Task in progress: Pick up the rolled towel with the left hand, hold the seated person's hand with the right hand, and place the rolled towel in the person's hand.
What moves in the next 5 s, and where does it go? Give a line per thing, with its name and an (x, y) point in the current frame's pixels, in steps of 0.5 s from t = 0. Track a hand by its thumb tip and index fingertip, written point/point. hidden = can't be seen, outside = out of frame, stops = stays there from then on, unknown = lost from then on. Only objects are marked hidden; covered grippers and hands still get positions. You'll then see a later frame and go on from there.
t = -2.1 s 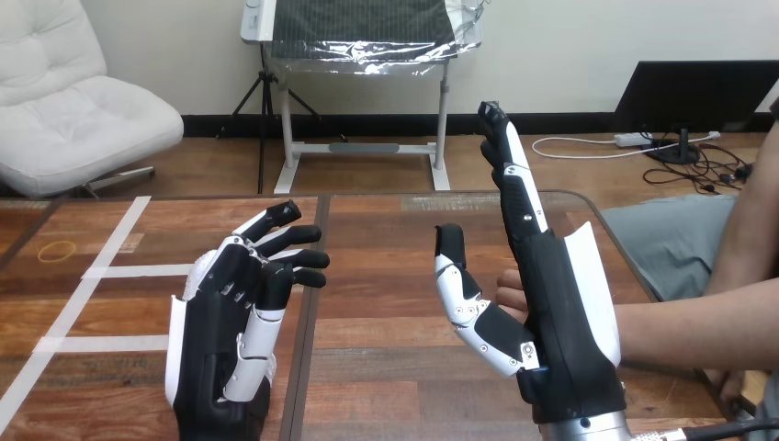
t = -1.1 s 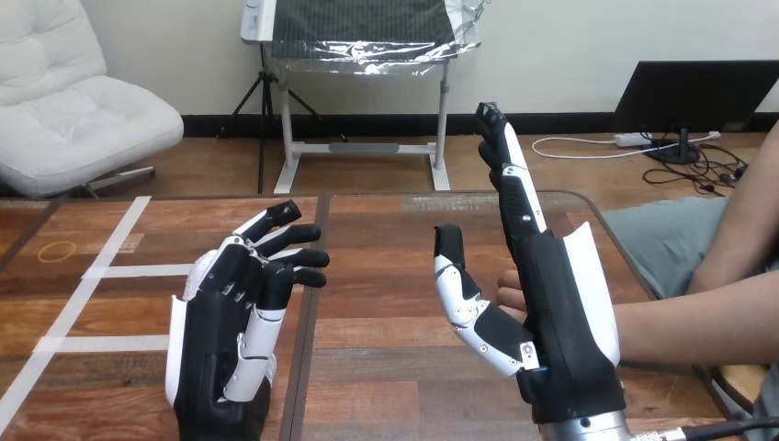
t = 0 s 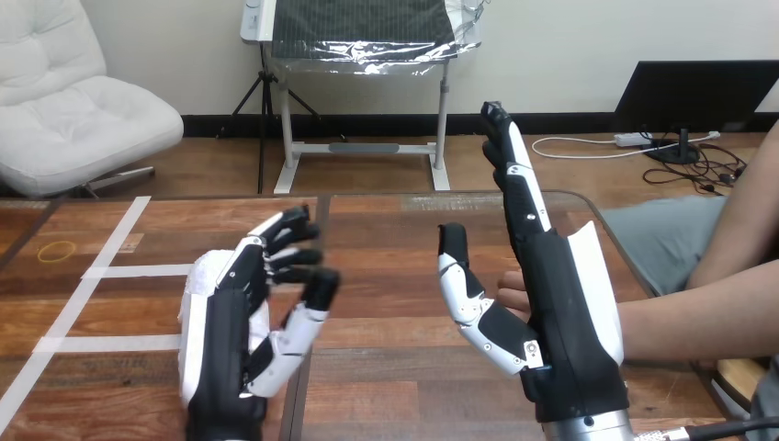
rolled white towel: (229, 329) (229, 329) (229, 329) (229, 329) (229, 329) (229, 329) (229, 329) (244, 324) (267, 325) stops
left robot hand: (329, 272)/(304, 211) (339, 271)/(256, 190) (332, 267)/(190, 162) (302, 262)/(156, 180) (303, 247)/(161, 164) (314, 259)/(184, 190) (311, 277)/(196, 238) (307, 266)/(199, 243) (306, 263)/(205, 252) (308, 272)/(216, 268) (312, 274)/(225, 272)
right robot hand: (452, 225)/(492, 104) (455, 224)/(496, 104) (458, 224)/(500, 104) (460, 223)/(503, 104) (463, 223)/(506, 102) (470, 222)/(514, 101) (469, 223)/(512, 103) (471, 223)/(514, 102) stops

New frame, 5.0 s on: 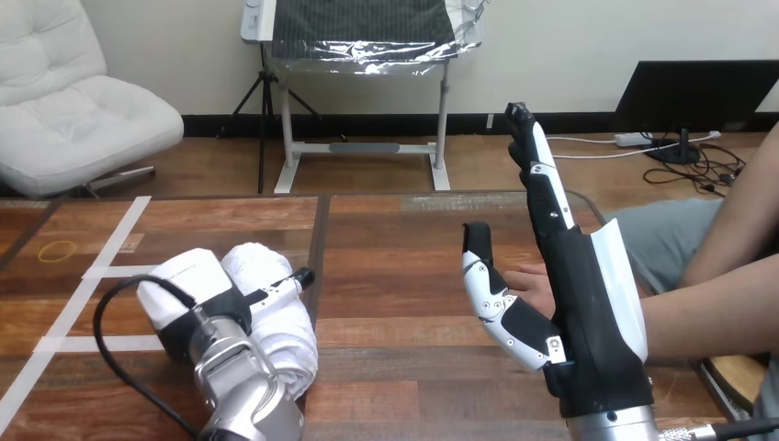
rolled white towel: (270, 322) (270, 320) (270, 320) (271, 320) (277, 319) (279, 319) (281, 319) (285, 319) (297, 317) (318, 319) (341, 317)
left robot hand: (312, 274)/(225, 272) (313, 277)/(228, 273) (313, 278)/(231, 273) (312, 281)/(242, 272) (312, 284)/(253, 272) (314, 284)/(259, 272) (317, 284)/(265, 272) (321, 285)/(271, 271) (329, 282)/(284, 270) (341, 282)/(301, 273) (347, 285)/(316, 274)
right robot hand: (476, 224)/(516, 104) (474, 224)/(514, 104) (472, 224)/(510, 103) (470, 224)/(508, 103) (471, 224)/(508, 104) (471, 224)/(508, 104) (471, 225)/(508, 104) (472, 225)/(508, 104) (472, 228)/(509, 107) (471, 237)/(508, 120) (472, 242)/(508, 127)

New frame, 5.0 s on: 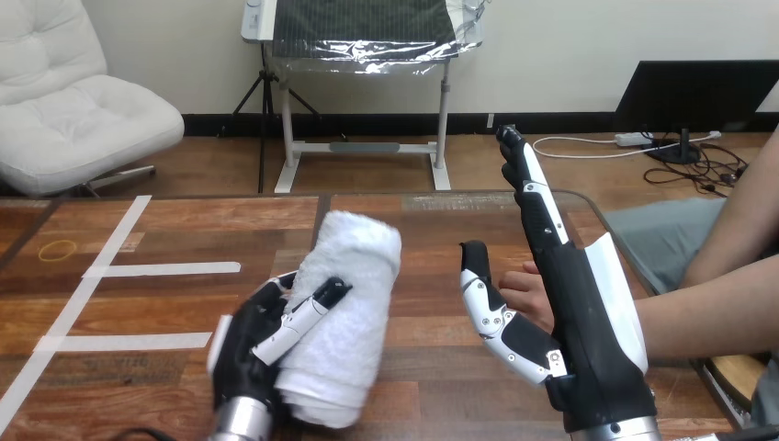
rolled white towel: (341, 317) (351, 290) (333, 256) (315, 223) (318, 214) (329, 218) (335, 220) (341, 222) (347, 225) (354, 229) (371, 243)
left robot hand: (347, 285)/(316, 274) (337, 258)/(312, 249) (310, 229)/(292, 223) (283, 200)/(273, 197) (285, 191)/(275, 189) (297, 195)/(284, 192) (305, 198)/(290, 191) (313, 202)/(297, 188) (322, 205)/(305, 185) (337, 208)/(315, 181) (378, 226)/(339, 185)
right robot hand: (472, 242)/(508, 127) (476, 242)/(511, 125) (486, 234)/(523, 118) (496, 225)/(535, 110) (520, 227)/(556, 115) (545, 268)/(563, 160) (577, 314)/(579, 208) (618, 355)/(609, 247) (652, 388)/(632, 278) (658, 390)/(630, 283) (667, 394)/(631, 289)

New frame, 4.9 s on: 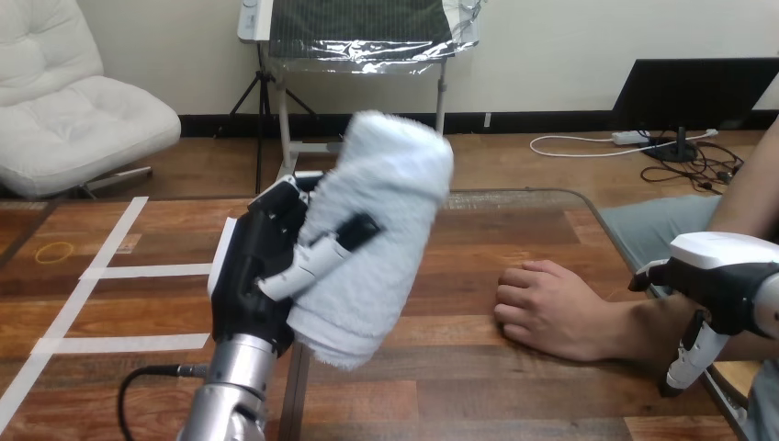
rolled white towel: (369, 239) (380, 260) (390, 282) (400, 295) (409, 291) (413, 292) (411, 292) stops
left robot hand: (375, 223)/(336, 180) (391, 240)/(350, 204) (408, 258)/(365, 227) (422, 267)/(379, 241) (430, 263)/(388, 236) (435, 263)/(392, 236) (432, 263)/(390, 236) (430, 264)/(388, 237) (434, 267)/(392, 240) (431, 265)/(389, 238) (429, 263)/(386, 237)
right robot hand: (667, 394)/(631, 287) (669, 395)/(631, 294) (672, 397)/(632, 300) (673, 398)/(633, 303) (676, 392)/(640, 306) (674, 382)/(642, 306) (671, 383)/(640, 307) (667, 391)/(637, 306) (661, 393)/(635, 305) (655, 390)/(634, 304) (649, 388)/(632, 303)

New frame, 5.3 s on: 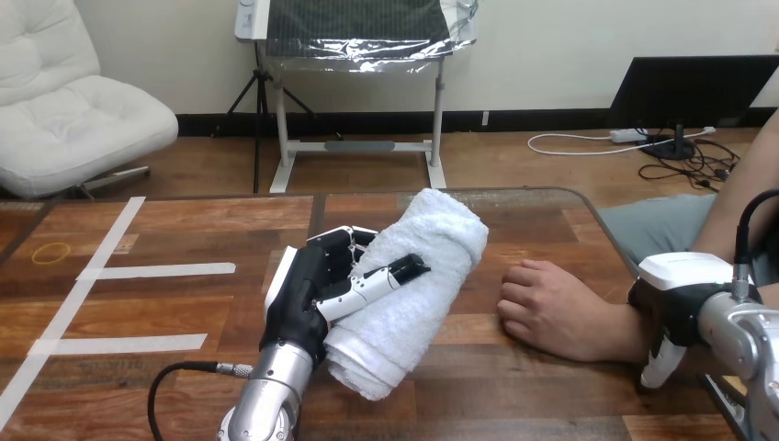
rolled white towel: (405, 292) (402, 291) (402, 291) (404, 293) (407, 294) (418, 286) (436, 273) (464, 259) stops
left robot hand: (427, 262)/(385, 236) (422, 260)/(381, 236) (421, 261)/(381, 239) (423, 264)/(384, 244) (427, 265)/(388, 246) (438, 258)/(399, 239) (455, 245)/(417, 225) (488, 229)/(444, 211) (494, 234)/(450, 213) stops
right robot hand: (645, 386)/(632, 302) (641, 383)/(634, 300) (641, 379)/(640, 297) (645, 376)/(647, 292) (647, 372)/(652, 287) (641, 363)/(649, 275) (634, 354)/(642, 266) (627, 351)/(635, 261) stops
person's hand: (523, 263)/(504, 277) (525, 266)/(507, 277) (523, 264)/(506, 269) (519, 259)/(503, 257) (515, 255)/(500, 241) (515, 242)/(501, 208) (516, 226)/(501, 187) (514, 224)/(500, 175) (514, 224)/(498, 178) stops

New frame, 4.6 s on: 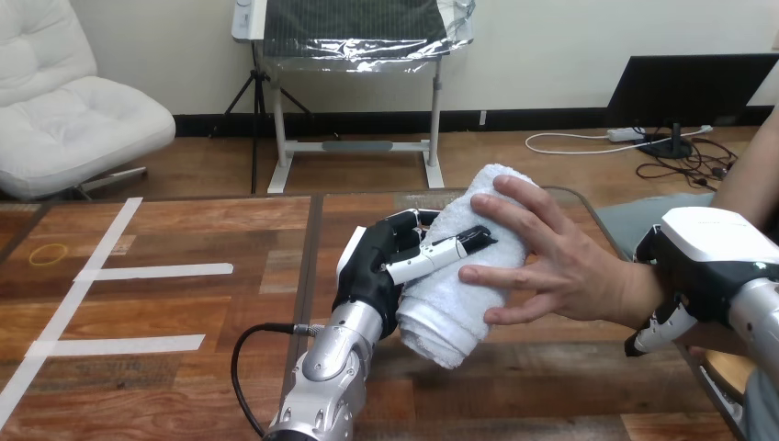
rolled white towel: (467, 264) (469, 263) (470, 263) (472, 263) (475, 262) (493, 257) (506, 239) (511, 238) (514, 237) (516, 236) (518, 230)
left robot hand: (494, 235)/(450, 216) (495, 233)/(452, 214) (495, 231)/(452, 214) (498, 231)/(454, 214) (499, 230)/(456, 213) (506, 230)/(470, 212) (510, 217)/(483, 205) (525, 222)/(489, 203) (529, 224)/(492, 205) (530, 225)/(494, 207) (531, 219)/(493, 200)
right robot hand: (628, 351)/(634, 261) (629, 347)/(637, 257) (629, 346)/(638, 256) (632, 345)/(640, 255) (633, 342)/(641, 253) (637, 344)/(641, 250) (632, 341)/(633, 229) (627, 339)/(621, 214) (624, 337)/(620, 211) (616, 334)/(618, 208) (603, 326)/(622, 195)
person's hand: (512, 225)/(494, 182) (512, 224)/(494, 179) (512, 224)/(494, 178) (515, 223)/(497, 178) (516, 222)/(498, 177) (531, 216)/(516, 171) (547, 202)/(538, 152) (549, 200)/(539, 150) (552, 199)/(545, 148) (554, 201)/(542, 158) (557, 196)/(543, 154)

